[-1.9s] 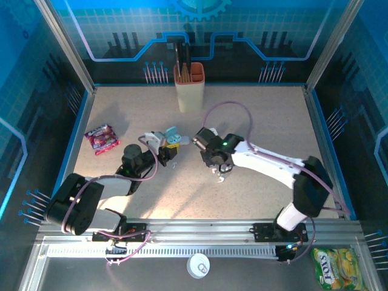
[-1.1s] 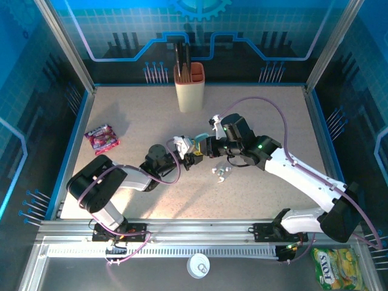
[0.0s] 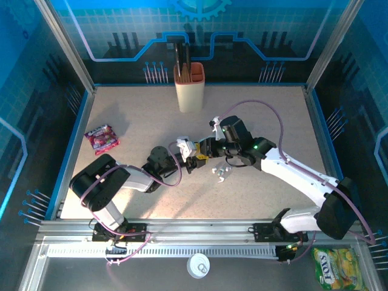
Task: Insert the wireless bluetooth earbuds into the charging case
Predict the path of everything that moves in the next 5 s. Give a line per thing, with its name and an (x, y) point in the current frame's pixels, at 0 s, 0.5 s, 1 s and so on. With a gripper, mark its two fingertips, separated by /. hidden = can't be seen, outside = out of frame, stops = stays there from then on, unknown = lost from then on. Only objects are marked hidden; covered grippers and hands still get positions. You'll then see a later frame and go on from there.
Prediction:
robot's left gripper: (207, 148)/(210, 154) (206, 148)/(210, 154) (206, 146)/(210, 153) (206, 146)/(209, 153) (206, 147)/(209, 153) (205, 144)/(209, 150) (205, 144)/(209, 150) (203, 142)/(207, 149) (202, 140)/(206, 146) stops
robot's right gripper: (201, 147)/(204, 147) (201, 146)/(205, 146) (202, 145)/(208, 145) (201, 147)/(206, 147) (202, 148)/(205, 148) (202, 147)/(208, 146) (204, 132)/(209, 130) (201, 132)/(206, 131) (208, 135)/(220, 134) (204, 139)/(208, 142) (203, 139)/(205, 140)

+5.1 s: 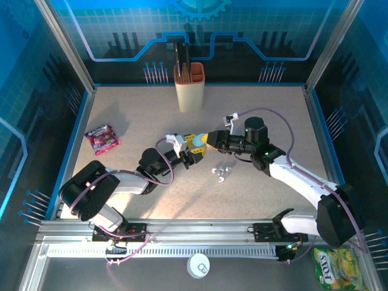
blue charging case: (199, 140) (222, 149) (244, 158) (250, 161) (251, 161) (251, 161) (251, 161) hidden hidden hidden hidden
white charging case: hidden hidden (211, 140) (211, 140) hidden hidden hidden (211, 153) (212, 156) (213, 157) (213, 151)
robot's left gripper: (201, 138)/(206, 147) (195, 143)/(207, 160) (194, 140)/(207, 155) (194, 135)/(209, 147) (202, 132)/(216, 143) (206, 138)/(215, 145) (206, 143)/(211, 147) (204, 149)/(208, 155) (209, 156)/(211, 163) (211, 157)/(213, 165) (208, 152)/(213, 169)
robot's right gripper: (203, 139)/(205, 141) (232, 144)/(235, 146) (249, 158)/(253, 160) (252, 154)/(266, 160) (253, 153)/(268, 158) (253, 154)/(268, 159) (250, 153)/(263, 159) (233, 157)/(244, 161) (220, 158)/(229, 162) (214, 157)/(218, 159) (215, 155)/(217, 156)

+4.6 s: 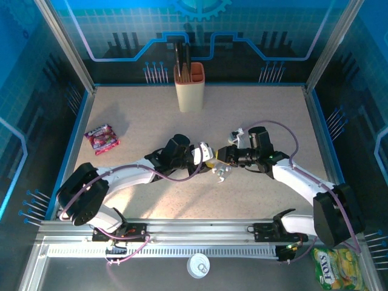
white charging case: (213, 156) (213, 150) (214, 143) (215, 138) (216, 135) (216, 135) (216, 136) (216, 136) (216, 136) (215, 137) (213, 141)
robot's left gripper: (210, 157)/(213, 164) (205, 150)/(212, 168) (206, 139)/(213, 155) (212, 127)/(218, 143) (216, 130)/(219, 144) (217, 134)/(219, 142) stops
robot's right gripper: (214, 156)/(217, 158) (216, 153)/(218, 154) (220, 138)/(220, 140) (223, 133)/(222, 135) (223, 134)/(222, 136) (223, 134)/(222, 136) (223, 135)/(223, 137) stops

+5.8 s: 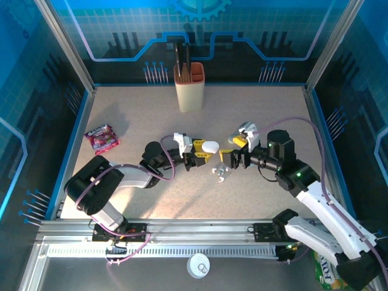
white charging case: (210, 147) (209, 147) (208, 148) (204, 145) (202, 144) (197, 144) (188, 142) stops
robot's left gripper: (210, 146)/(212, 153) (210, 146)/(211, 153) (208, 148)/(210, 155) (203, 145)/(205, 152) (203, 146)/(205, 153) (197, 146)/(199, 153) (188, 144)/(191, 150) stops
robot's right gripper: (221, 151)/(233, 140) (216, 153)/(229, 140) (216, 145)/(230, 135) (227, 142)/(241, 134) (212, 145)/(225, 137) (217, 146)/(231, 139) (218, 162)/(231, 160) (220, 166)/(233, 166) (218, 165)/(230, 164) (220, 171)/(230, 171) (224, 171)/(233, 173)

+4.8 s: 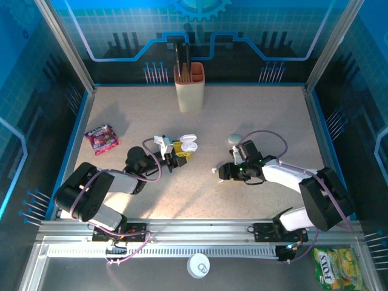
white earbud: hidden (227, 170) hidden (225, 170) (225, 171) (225, 171) (224, 171) hidden hidden (200, 152) (197, 154)
robot's right gripper: (221, 175)/(231, 175) (221, 166)/(229, 168) (222, 168)/(228, 169) (221, 163)/(227, 164) (222, 169)/(227, 170) (223, 169)/(226, 170) (227, 168)/(230, 169) (231, 160)/(234, 159) (225, 156)/(228, 154) (205, 150)/(207, 148) (200, 150)/(202, 148)

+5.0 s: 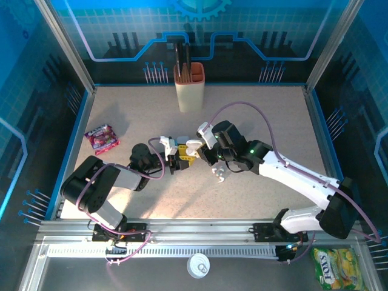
white charging case: (194, 149) (194, 148) (192, 147) (188, 145) (186, 144) (184, 144) (170, 134) (166, 132) stops
white earbud: (197, 154) (196, 154) hidden (191, 149) (189, 148) (187, 147) (175, 138) (170, 135) stops
robot's left gripper: (194, 151)/(195, 157) (194, 151)/(195, 157) (194, 150)/(195, 156) (187, 147)/(189, 153) (185, 147)/(187, 153) (184, 146)/(187, 152) (168, 137)/(172, 141) (166, 135)/(170, 140) (166, 136)/(170, 140) (167, 136)/(171, 140) (169, 138)/(173, 142)
robot's right gripper: (200, 150)/(202, 148) (198, 151)/(200, 149) (203, 150)/(212, 144) (215, 161)/(224, 159) (210, 171)/(218, 171) (203, 164)/(211, 164) (207, 165)/(215, 161) (210, 170)/(215, 165) (210, 170)/(214, 166) (211, 169)/(213, 167) (210, 158)/(212, 157)

